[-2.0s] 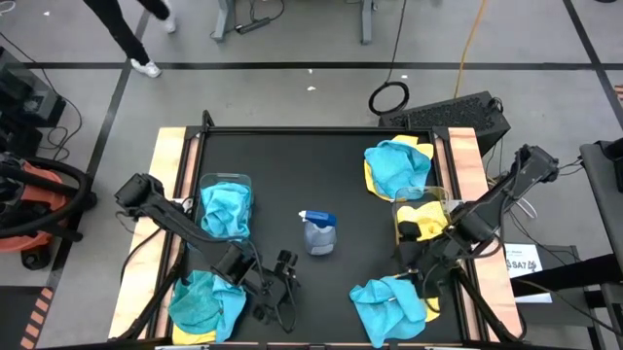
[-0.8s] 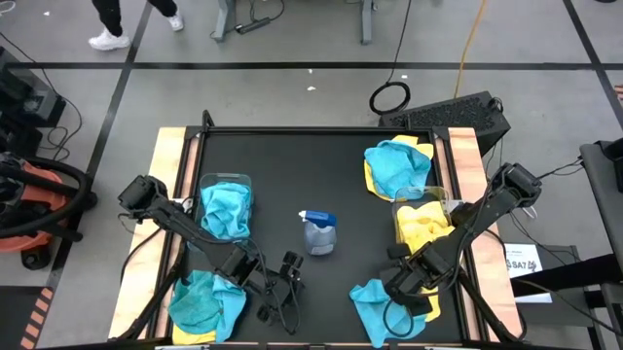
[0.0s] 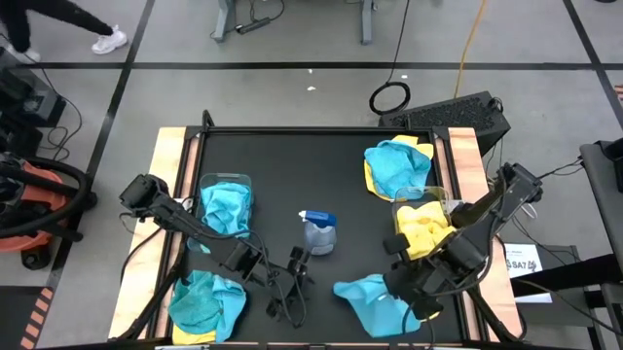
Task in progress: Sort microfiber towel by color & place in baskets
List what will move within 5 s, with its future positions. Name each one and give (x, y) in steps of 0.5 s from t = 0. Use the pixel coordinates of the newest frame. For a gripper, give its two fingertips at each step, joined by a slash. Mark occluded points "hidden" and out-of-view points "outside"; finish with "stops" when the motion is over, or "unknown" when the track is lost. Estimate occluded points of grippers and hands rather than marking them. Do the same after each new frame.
light blue towel with white tag: (380, 303) (383, 290) (379, 247) (381, 200) (397, 162) (391, 192) (378, 213) (365, 238) (357, 248) (348, 249) (321, 247)
robot's left gripper: (314, 285)/(308, 299) (315, 283)/(309, 298) (317, 281)/(310, 295) (317, 280)/(310, 295) (316, 280)/(310, 294) (326, 266)/(322, 280) (337, 234)/(340, 249) (347, 219)/(354, 251) (352, 224)/(355, 247) (349, 246)/(349, 247) (336, 246)/(336, 247)
robot's right gripper: (390, 281)/(390, 281) (391, 274)/(391, 274) (393, 237)/(393, 237) (399, 181)/(399, 181) (415, 152)/(415, 152) (402, 176)/(402, 176) (389, 197)/(389, 197) (373, 228)/(373, 228) (365, 239)/(365, 239) (379, 263)/(379, 263) (378, 275)/(373, 260)

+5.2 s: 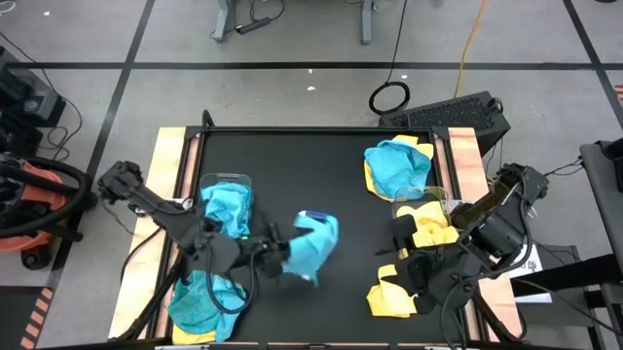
light blue towel with white tag: (310, 246) (265, 230) (231, 219) (233, 230) (232, 231) (231, 229) (226, 227) (223, 227) stops
robot's left gripper: (316, 234)/(316, 234) (255, 198)/(256, 199) (227, 198)/(227, 199) (222, 208)/(222, 208) (233, 213)/(233, 214) (232, 209)/(233, 216) (218, 200)/(219, 215) (216, 192)/(219, 208) (217, 201)/(217, 202) (218, 199)/(218, 199) (221, 205)/(221, 206)
robot's right gripper: (382, 277)/(375, 255) (390, 282)/(384, 261) (391, 283)/(385, 263) (389, 286)/(383, 266) (388, 287)/(382, 267) (386, 288)/(380, 269) (387, 290)/(381, 271) (387, 290)/(381, 271) (381, 298)/(374, 278) (347, 315)/(338, 299) (316, 315)/(306, 301)

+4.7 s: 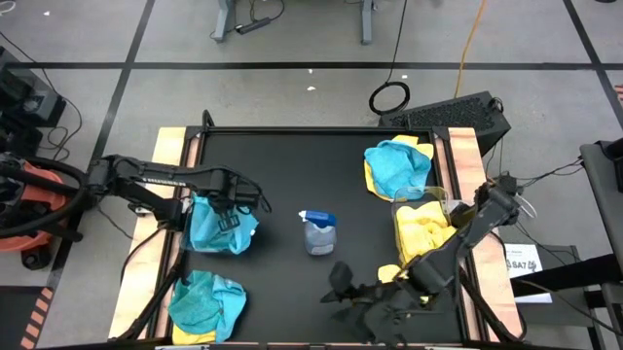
light blue towel with white tag: (223, 225) (222, 223) (225, 222) (226, 222) (228, 222) (229, 222) (229, 221) (229, 216) (229, 210) (227, 204) (215, 196)
robot's left gripper: (221, 203)/(221, 203) (220, 205)/(221, 208) (228, 201)/(231, 210) (229, 199)/(232, 209) (227, 199)/(230, 209) (227, 195)/(230, 205) (223, 192)/(225, 203) (225, 195)/(225, 196) (223, 184)/(223, 184) (213, 187)/(213, 187) (199, 178)/(199, 178)
robot's right gripper: (331, 315)/(322, 301) (309, 311)/(299, 297) (289, 305)/(281, 291) (263, 273)/(259, 259) (252, 256)/(251, 241) (254, 265)/(253, 251) (256, 265)/(255, 251) (258, 268)/(256, 253) (262, 269)/(260, 255) (271, 274)/(268, 260) (279, 277)/(276, 262)

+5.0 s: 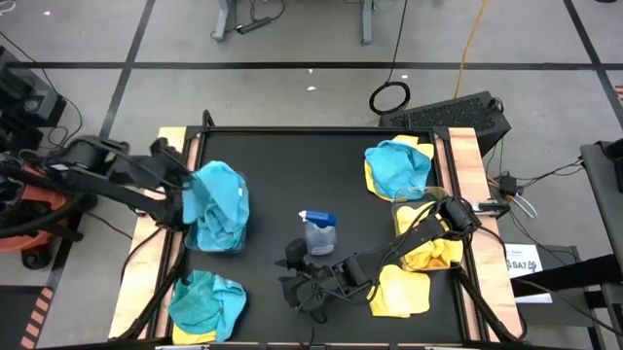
light blue towel with white tag: (215, 196) (195, 185) (207, 210) (215, 218) stops
robot's left gripper: (199, 178)/(199, 178) (185, 166)/(185, 166) (204, 193)/(204, 193) (223, 211)/(223, 211) (222, 221)/(223, 223) (219, 215)/(222, 228) (220, 217)/(222, 230) (227, 260)/(224, 274) (232, 283)/(229, 297) (237, 283)/(235, 293) (243, 295)/(243, 296)

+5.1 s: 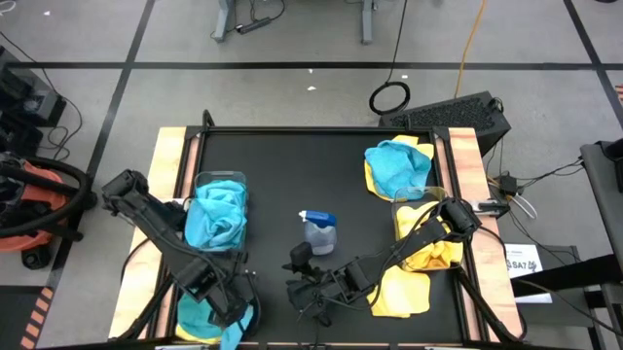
light blue towel: (234, 317) (239, 297) (237, 276) (227, 249) (216, 220) (209, 204) (215, 220) stops
teal towel: (206, 309) (236, 293) (241, 289) stops
yellow towel: (202, 323) (233, 313) stops
robot's left gripper: (243, 292)/(243, 292) (242, 282)/(241, 282) (237, 255)/(237, 256) (225, 220)/(225, 220) (198, 181)/(198, 181) (185, 163)/(185, 163) (205, 200)/(205, 201) (219, 214)/(219, 214) (225, 218)/(225, 218) stops

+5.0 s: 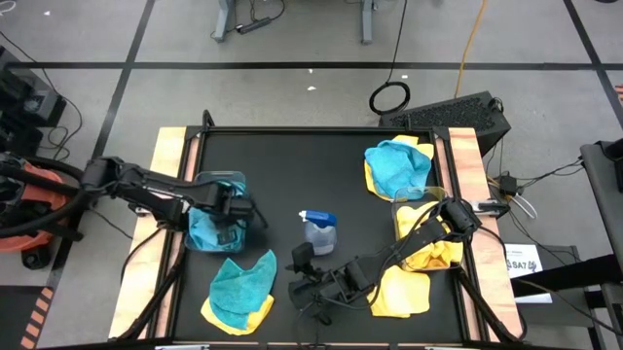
robot's left gripper: (225, 219)/(226, 221) (226, 215)/(227, 222) (223, 203)/(225, 211) (241, 209)/(242, 218) (255, 240)/(253, 250) (251, 263)/(248, 273) (249, 266)/(246, 276) (249, 283)/(245, 294) (245, 295)/(243, 305) (250, 279)/(247, 302) (251, 285)/(249, 294)
robot's right gripper: (289, 282)/(286, 267) (290, 283)/(287, 269) (291, 283)/(287, 269) (287, 295)/(282, 280) (282, 312)/(274, 297) (271, 319)/(264, 304) (265, 314)/(259, 300) (268, 313)/(261, 299) (286, 322)/(278, 308) (322, 321)/(310, 303) (341, 317)/(331, 300)

